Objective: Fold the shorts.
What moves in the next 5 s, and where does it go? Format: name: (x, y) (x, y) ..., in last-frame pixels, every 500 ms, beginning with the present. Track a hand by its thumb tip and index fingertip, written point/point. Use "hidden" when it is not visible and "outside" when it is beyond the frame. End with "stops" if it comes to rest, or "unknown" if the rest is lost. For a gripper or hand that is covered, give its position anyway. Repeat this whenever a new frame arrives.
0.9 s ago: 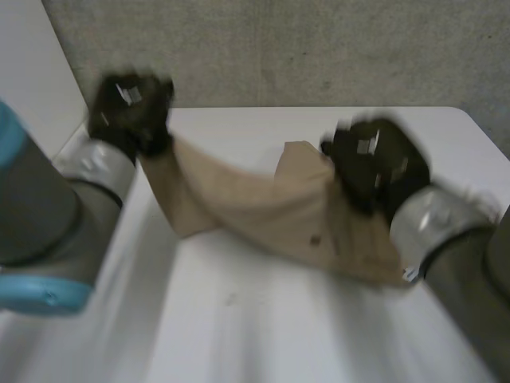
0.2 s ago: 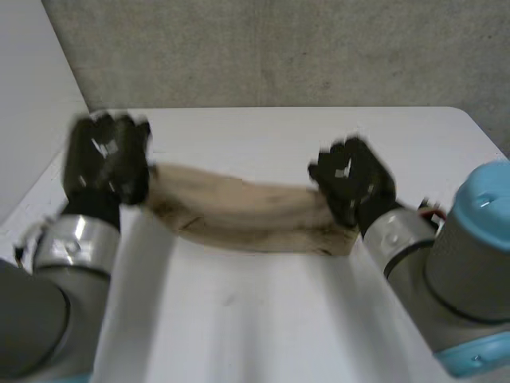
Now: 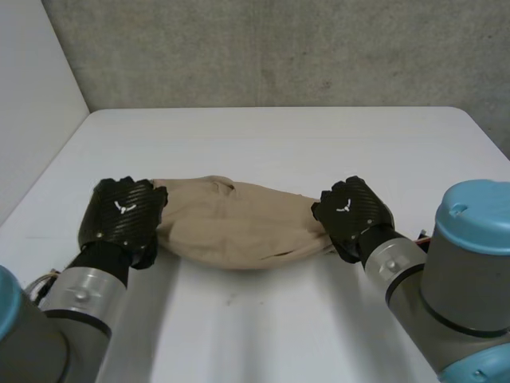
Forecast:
tan shorts: (243, 222) (253, 241) (262, 239) (269, 207) (277, 174) (296, 223) (311, 247) (315, 244) (311, 262) (307, 279) (319, 259)
left robot hand: (154, 243)/(162, 215) (151, 177)/(158, 153) (157, 153)/(163, 132) (174, 191)/(180, 172) (191, 229)/(197, 212) (175, 285)/(189, 259) (172, 321)/(192, 276) (170, 332)/(196, 265) (141, 351)/(182, 283) (112, 371)/(167, 300) (184, 298)/(209, 243)
right robot hand: (333, 239)/(316, 213) (352, 195)/(333, 170) (359, 176)/(341, 152) (349, 194)/(334, 172) (339, 211)/(327, 191) (368, 275)/(349, 254) (391, 296)/(371, 270) (402, 282)/(383, 252) (408, 314)/(386, 288) (414, 346)/(388, 324) (413, 290)/(390, 262)

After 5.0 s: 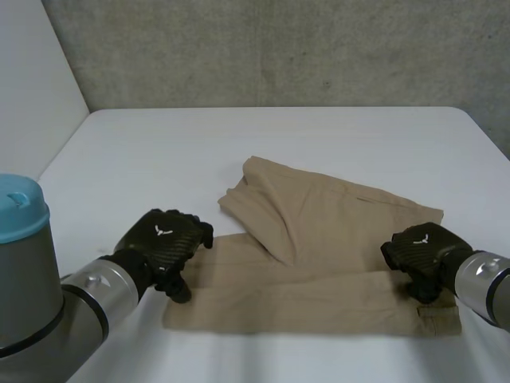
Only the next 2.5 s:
tan shorts: (319, 259) (319, 261) (323, 242) (330, 221) (336, 205) (335, 207)
left robot hand: (184, 298)/(209, 243) (190, 334)/(210, 288) (208, 248)/(221, 215) (235, 185)/(244, 162) (247, 191)/(259, 157) (218, 244)/(233, 180)
right robot hand: (413, 290)/(390, 262) (414, 294)/(390, 265) (417, 259)/(395, 230) (416, 217)/(400, 190) (414, 203)/(405, 175) (418, 253)/(407, 206)

